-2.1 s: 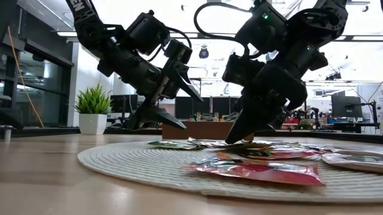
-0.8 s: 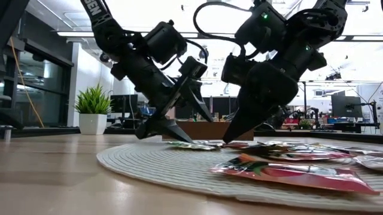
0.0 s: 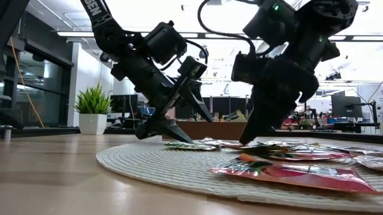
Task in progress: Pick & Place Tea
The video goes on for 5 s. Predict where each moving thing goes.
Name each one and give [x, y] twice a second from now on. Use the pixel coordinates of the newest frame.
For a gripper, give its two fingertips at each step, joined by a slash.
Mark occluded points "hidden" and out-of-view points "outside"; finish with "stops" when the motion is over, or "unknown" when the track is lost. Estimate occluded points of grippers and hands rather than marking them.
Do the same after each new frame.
red fruit tea packet: [224, 143] [215, 142] [213, 139] [212, 134] [215, 131] [227, 122] [224, 112] [227, 88] [229, 87] [232, 85] [232, 84]
light green tea packet: [191, 146] [181, 145] stops
green and yellow tea packet: [261, 149] [247, 148] [243, 147] stops
round woven placemat: [254, 170] [238, 171] stops
red tea packet with orange edges: [293, 175] [227, 176] [225, 173] stops
crimson tea packet: [308, 155] [282, 158] [276, 157] [273, 155] stops
shiny beige tea packet: [378, 164] [360, 169] [356, 167] [353, 165] stops
robot's left gripper: [191, 145]/[210, 123] [201, 137]/[219, 113] [203, 135]/[221, 110] [207, 129]/[214, 119] [209, 125]/[209, 125] [214, 120]/[214, 120] [214, 101]/[214, 101] [221, 78]/[221, 78] [223, 78]/[223, 78] [226, 75]/[226, 75] [225, 75]/[225, 74]
robot's right gripper: [242, 144]/[242, 144] [235, 149]/[235, 149] [232, 148]/[232, 148] [231, 147]/[231, 147] [230, 144]/[230, 144] [226, 90]/[226, 90] [243, 63]/[243, 63] [240, 61]/[239, 68] [233, 71]/[232, 80] [231, 73]/[231, 73] [230, 72]/[230, 72]

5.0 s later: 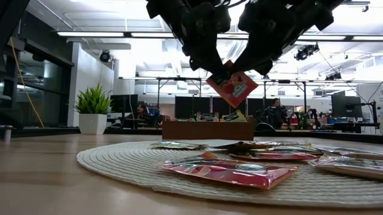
red fruit tea packet: [232, 84] [233, 86] [231, 61] [230, 36] [228, 29] [225, 27] [223, 25] [218, 39] [213, 57] [190, 90] [184, 107]
robot's left gripper: [225, 75]/[225, 74] [224, 79]/[224, 74] [210, 75]/[210, 73] [213, 60]/[214, 51] [215, 38]/[215, 26] [215, 24]/[215, 12] [215, 18]/[214, 13] [214, 15]/[214, 15] [212, 42]/[212, 42] [188, 82]/[188, 82] [183, 94]/[183, 94]
robot's right gripper: [230, 72]/[230, 72] [231, 73]/[231, 73] [250, 62]/[250, 62] [235, 29]/[235, 29] [230, 14]/[230, 14] [228, 15]/[228, 15] [226, 16]/[226, 16] [226, 18]/[226, 18] [233, 18]/[235, 27] [244, 20]/[246, 32] [244, 22]/[247, 33]

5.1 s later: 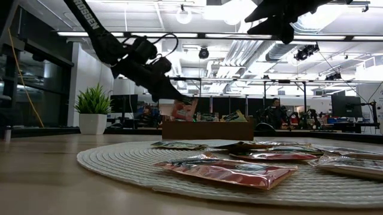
red fruit tea packet: [184, 110] [184, 116] [182, 123] stops
light green tea packet: [179, 145] [179, 145] [179, 145] [179, 145] [179, 145] [179, 145] [179, 145] [178, 145] [178, 146] [180, 146] [187, 146]
green and yellow tea packet: [241, 146] [241, 146] [241, 146] [241, 146] [241, 146] [241, 146] [241, 146] [241, 146] [241, 146] [246, 146] [257, 148]
round woven placemat: [239, 169] [239, 169] [239, 169] [239, 169] [239, 169] [239, 169] [239, 169] [239, 169] [239, 169] [242, 170] [249, 171]
red tea packet with orange edges: [226, 170] [226, 170] [226, 170] [226, 170] [226, 170] [226, 170] [226, 170] [226, 170] [226, 170] [234, 171] [253, 174]
crimson tea packet: [273, 155] [273, 155] [273, 155] [273, 155] [273, 155] [273, 155] [273, 155] [273, 155] [273, 155] [279, 156] [296, 157]
shiny beige tea packet: [353, 165] [353, 165] [353, 165] [353, 165] [353, 165] [353, 165] [353, 165] [353, 165] [353, 165] [358, 166] [371, 166]
robot's left gripper: [183, 97]/[183, 97] [183, 104]/[183, 103] [180, 107]/[182, 104] [185, 88]/[186, 83] [172, 86]/[170, 81] [160, 86]/[152, 83] [158, 118]/[156, 118] [162, 126]/[152, 127] [173, 134]/[164, 137] [170, 157]/[161, 161] [171, 162]/[162, 166]
robot's right gripper: [244, 22]/[247, 33] [244, 22]/[247, 33] [246, 24]/[248, 35] [249, 29]/[250, 42] [240, 43]/[241, 56] [230, 57]/[232, 71] [233, 68]/[235, 82] [233, 68]/[235, 82] [233, 69]/[235, 83] [234, 72]/[238, 87] [223, 113]/[237, 132]

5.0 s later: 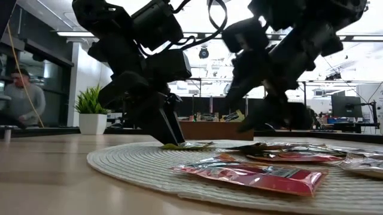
light green tea packet: [187, 146] [187, 146] [188, 146] [188, 145] [188, 146] [187, 145] [192, 137] [227, 99] [254, 66] [252, 68] [241, 90]
green and yellow tea packet: [257, 148] [259, 148] [260, 148] [256, 148] [255, 148] [253, 149] [250, 149] stops
red tea packet with orange edges: [253, 174] [253, 174] [256, 174] [245, 175] [243, 176] [234, 176] [230, 175] stops
crimson tea packet: [296, 157] [296, 157] [298, 157] [294, 158] [294, 158] [290, 158] [288, 158] stops
shiny beige tea packet: [371, 166] [372, 166] [373, 166] [369, 167] [368, 168] [366, 169] [363, 170] stops
robot's left gripper: [171, 162]/[162, 166] [171, 161]/[163, 166] [173, 161]/[165, 165] [173, 161]/[164, 165] [173, 161]/[164, 165] [169, 141]/[159, 145] [155, 141]/[144, 145] [153, 141]/[142, 145] [156, 140]/[146, 144] [155, 141]/[149, 142] [154, 141]/[150, 142]
robot's right gripper: [223, 113]/[237, 132] [214, 117]/[231, 135] [213, 119]/[230, 136] [197, 135]/[217, 151] [210, 146]/[213, 149] [215, 150]/[215, 151] [213, 137]/[213, 137] [232, 77]/[232, 77] [272, 56]/[272, 56] [256, 53]/[256, 53] [247, 88]/[247, 88]

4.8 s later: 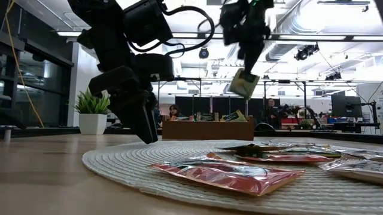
light green tea packet: [244, 84] [237, 101] [235, 109] [238, 114] [237, 120] [235, 126] stops
robot's left gripper: [154, 141]/[149, 142] [154, 141]/[150, 142] [155, 141]/[150, 142] [154, 141]/[150, 142] [153, 141]/[149, 142] [153, 141]/[149, 142] [153, 141]/[149, 142] [153, 142]/[148, 142] [152, 142]/[146, 141] [176, 120]/[170, 111] [180, 116]/[176, 105]
robot's right gripper: [249, 75]/[249, 75] [240, 92]/[240, 92] [238, 95]/[238, 95] [242, 104]/[242, 104] [237, 115]/[237, 115] [237, 115]/[236, 114] [237, 110]/[235, 109] [238, 63]/[237, 68] [259, 54]/[255, 63] [265, 82]/[260, 90] [276, 109]/[276, 109]

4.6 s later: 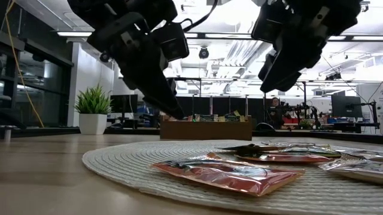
green and yellow tea packet: [248, 148] [248, 148] [248, 148] [245, 148] [230, 149] [225, 148] [225, 148] [223, 147] [222, 145] [220, 142] [221, 136]
round woven placemat: [244, 171] [244, 171] [244, 171] [241, 171] [230, 170] [231, 167] [229, 166] [230, 165] [233, 165] [235, 164] [237, 164]
red tea packet with orange edges: [227, 174] [227, 174] [227, 174] [220, 173] [183, 169] [176, 166] [181, 166] [189, 166] [187, 164] [184, 163] [182, 162]
crimson tea packet: [285, 158] [285, 158] [285, 158] [280, 157] [257, 155] [251, 153] [250, 153] [249, 152] [244, 153] [238, 153] [234, 153]
shiny beige tea packet: [361, 170] [361, 170] [361, 170] [357, 170] [340, 173] [328, 171] [331, 169] [334, 168] [329, 167] [324, 166] [320, 165]
robot's left gripper: [181, 116]/[175, 105] [179, 116]/[174, 105] [196, 107]/[195, 93] [200, 134]/[201, 119] [198, 136]/[203, 118] [189, 149]/[199, 136] [188, 150]/[199, 136] [190, 148]/[203, 134] [193, 146]/[205, 134] [199, 141]/[200, 140] [203, 131]/[203, 130]
robot's right gripper: [266, 85]/[263, 89] [277, 117]/[277, 117] [274, 130]/[274, 130] [279, 152]/[279, 152] [259, 158]/[259, 158] [253, 156]/[253, 156] [248, 153]/[248, 153] [239, 147]/[239, 147] [235, 144]/[235, 144] [234, 143]/[234, 143] [223, 112]/[223, 112]

